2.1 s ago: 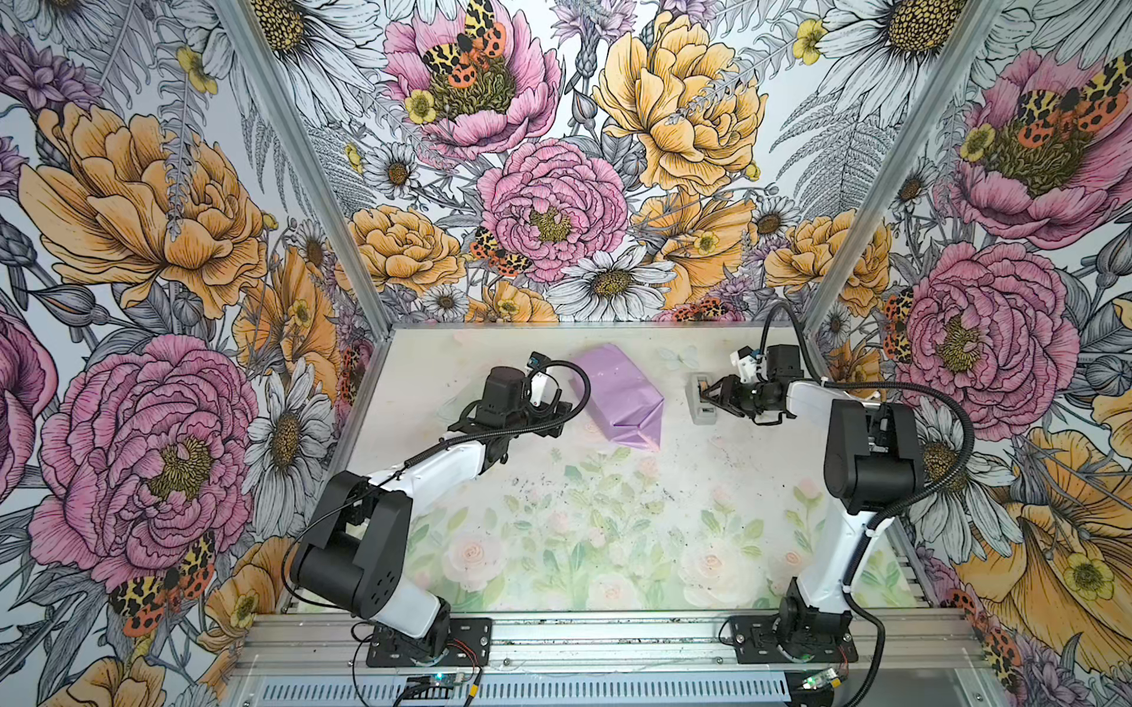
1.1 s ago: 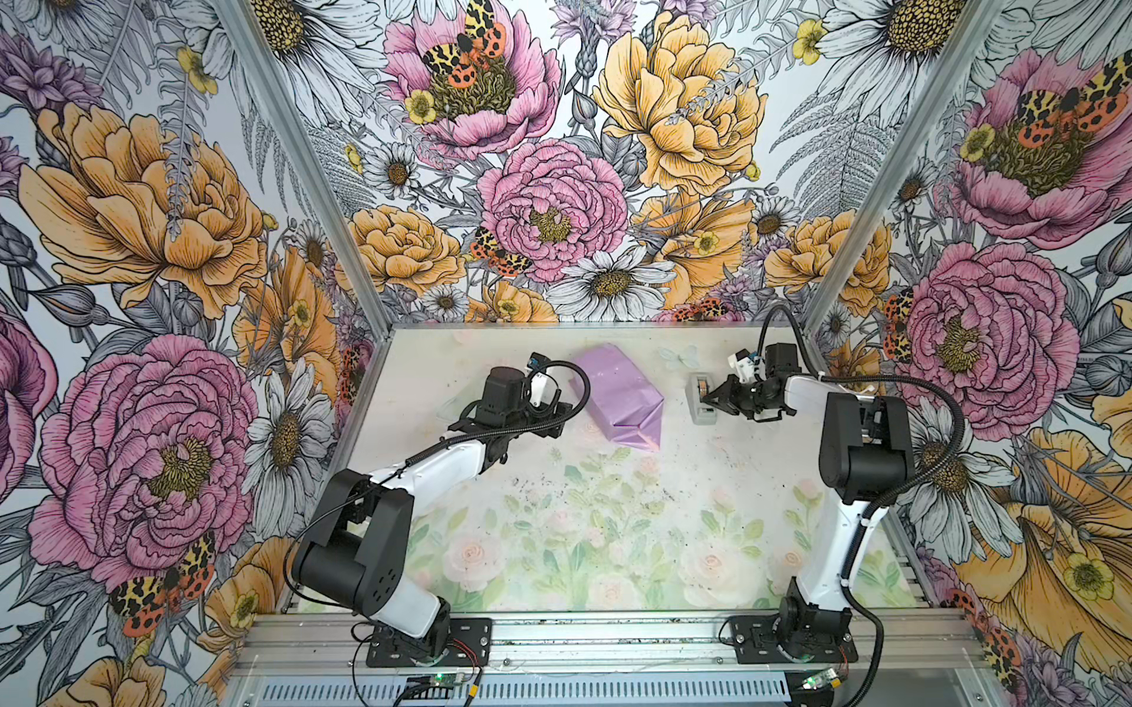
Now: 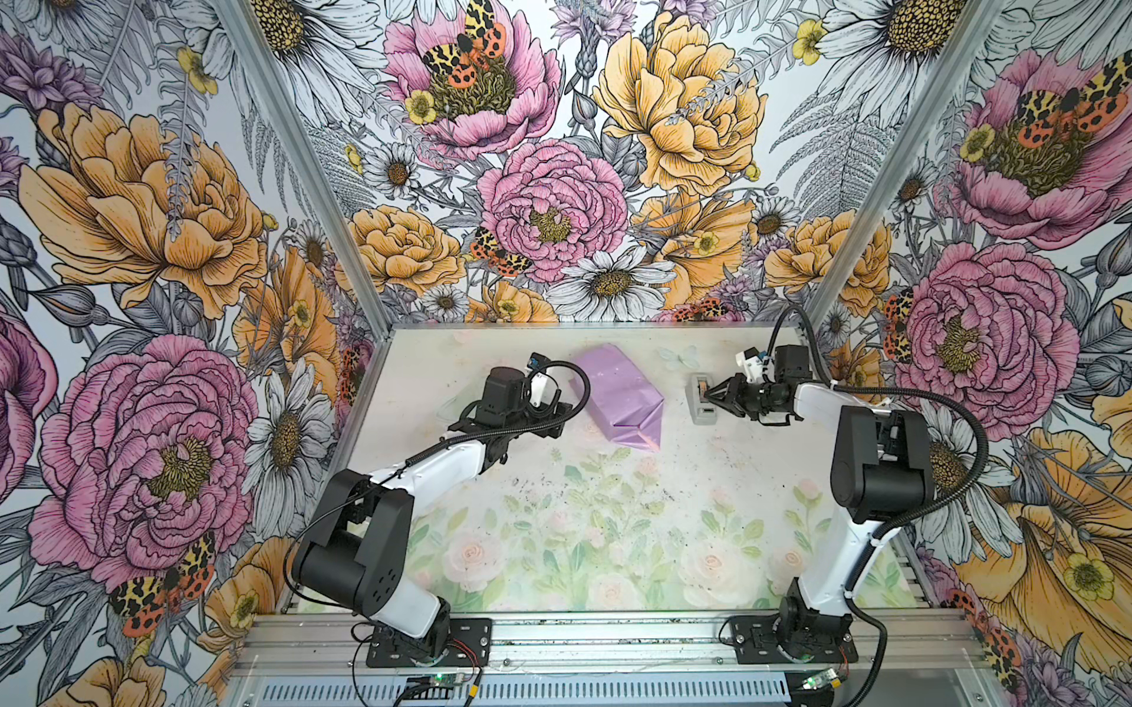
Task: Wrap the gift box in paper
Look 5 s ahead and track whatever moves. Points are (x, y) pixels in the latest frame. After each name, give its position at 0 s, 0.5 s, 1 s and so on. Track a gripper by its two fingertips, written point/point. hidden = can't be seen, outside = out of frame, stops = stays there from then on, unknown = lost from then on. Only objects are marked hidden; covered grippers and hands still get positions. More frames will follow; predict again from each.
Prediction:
robot's left gripper: (535, 393)/(569, 407) (535, 393)/(569, 407) (535, 392)/(569, 407) (535, 392)/(569, 407) (535, 392)/(569, 407) (537, 393)/(571, 409) (544, 396)/(577, 414) (604, 412)/(619, 449) (630, 434)/(631, 461) (642, 433)/(641, 462) (646, 440)/(645, 459)
robot's right gripper: (706, 394)/(710, 398) (698, 393)/(705, 400) (700, 397)/(703, 400) (701, 395)/(701, 395) (710, 403)/(710, 403) (710, 428)/(710, 428) (706, 437)/(714, 445) (720, 429)/(729, 437) stops

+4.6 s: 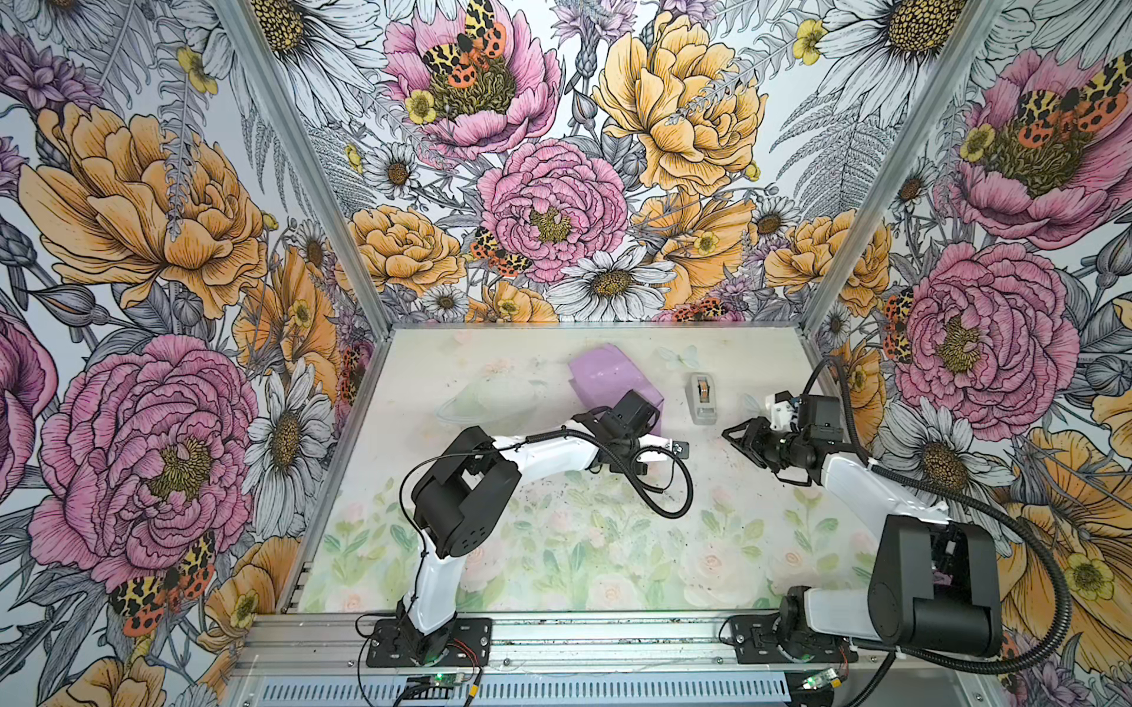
robot's left gripper: (644, 437)/(642, 462) (647, 437)/(646, 455) (643, 437)/(643, 447) (641, 441)/(641, 441) (644, 431)/(645, 448) (650, 436)/(651, 450) (651, 445)/(651, 445) (646, 443)/(646, 443) (649, 435)/(649, 435) (649, 436)/(649, 436) (645, 415)/(650, 450)
robot's right gripper: (724, 433)/(732, 441) (719, 434)/(727, 442) (708, 439)/(716, 448) (689, 438)/(697, 448) (685, 430)/(693, 441) (685, 431)/(693, 442) (683, 433)/(691, 443) (670, 428)/(679, 440) (655, 429)/(663, 441) (653, 421)/(655, 426) (651, 419)/(651, 419)

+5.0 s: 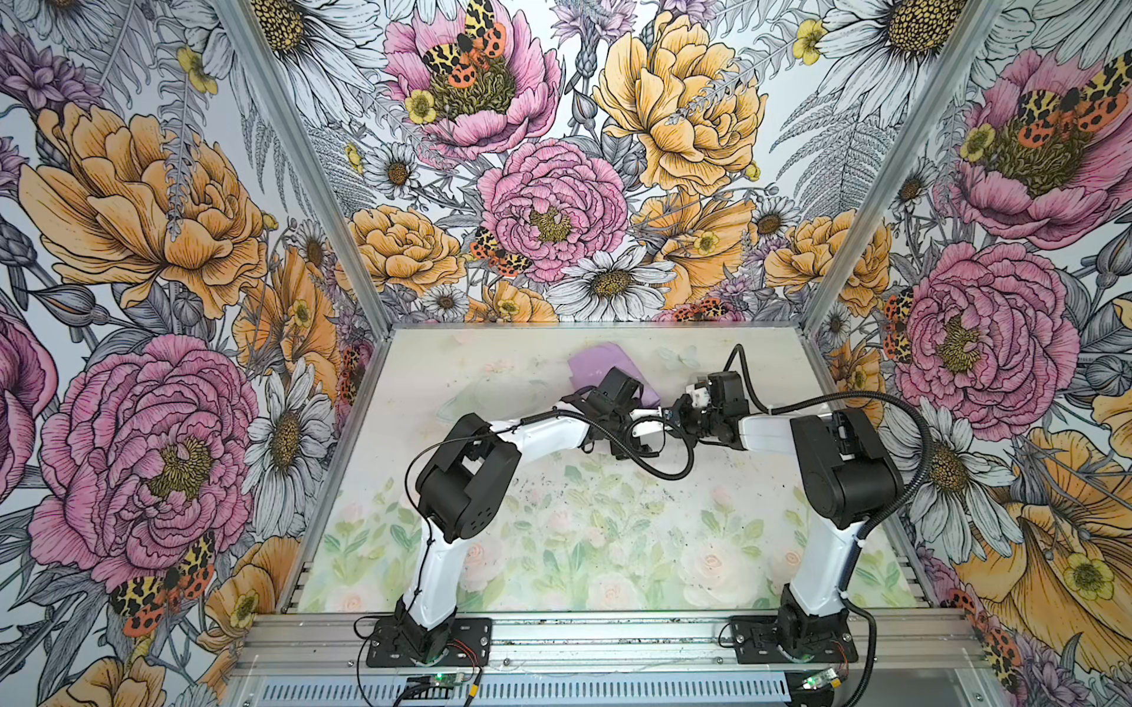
robot's left gripper: (645, 419)/(649, 450) (632, 395)/(639, 437) (625, 393)/(633, 432) (623, 396)/(631, 423) (622, 396)/(632, 418) (621, 395)/(633, 415) (620, 396)/(634, 414) (617, 393)/(638, 419) (602, 395)/(627, 429) (601, 393)/(624, 427) (600, 393)/(619, 420)

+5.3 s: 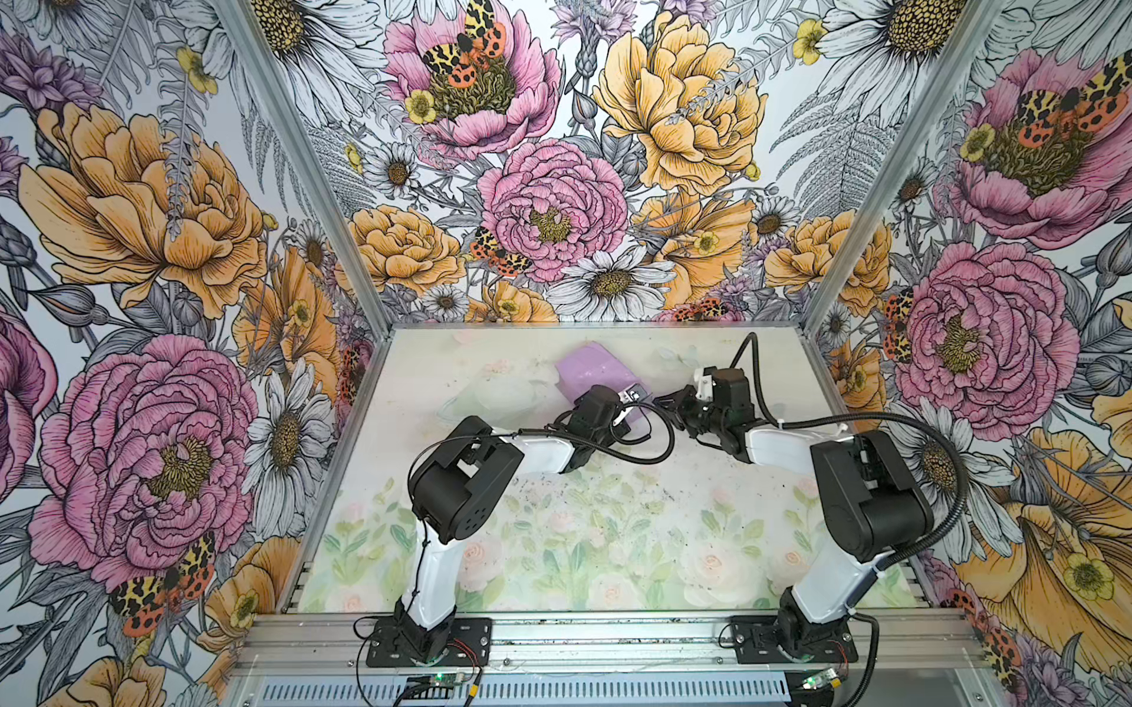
robot's right gripper: (656, 400)/(658, 403) (701, 418)/(704, 423) (709, 422)/(712, 426) (714, 429)/(720, 437) (709, 423)/(717, 431) (704, 418)/(712, 425) (704, 421)/(706, 423) (709, 421)/(709, 421) (710, 439)/(710, 439) (713, 430)/(721, 436) (714, 385)/(722, 390)

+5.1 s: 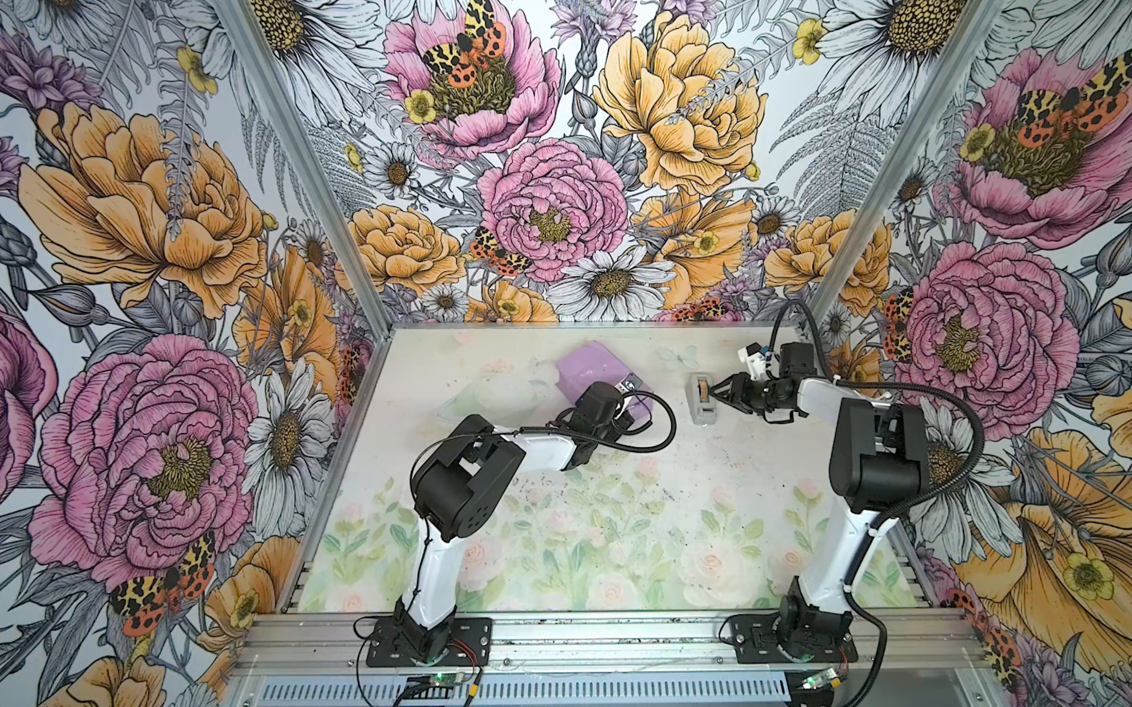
robot's right gripper: (709, 391)/(717, 396) (702, 398)/(709, 402) (700, 399)/(703, 401) (703, 399)/(703, 399) (707, 401)/(707, 401) (708, 421)/(708, 421) (707, 421)/(707, 421) (712, 419)/(712, 419) (717, 419)/(717, 419) (726, 413)/(726, 413) (684, 392)/(684, 392)

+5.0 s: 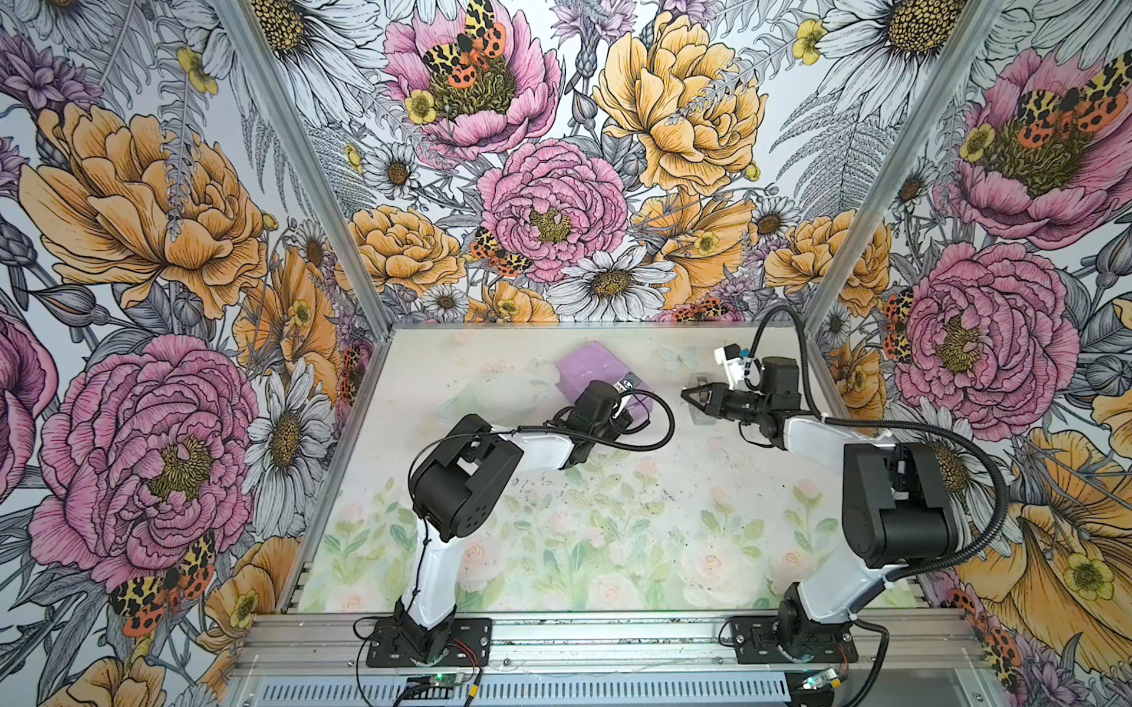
robot's right gripper: (684, 392)/(684, 392) (644, 392)/(644, 392) (634, 389)/(634, 389) (629, 385)/(629, 385) (629, 390)/(629, 390) (624, 387)/(632, 385) (629, 382)/(640, 380) (641, 398)/(651, 398) (638, 414)/(648, 415) (638, 410)/(642, 410) (637, 413)/(638, 413)

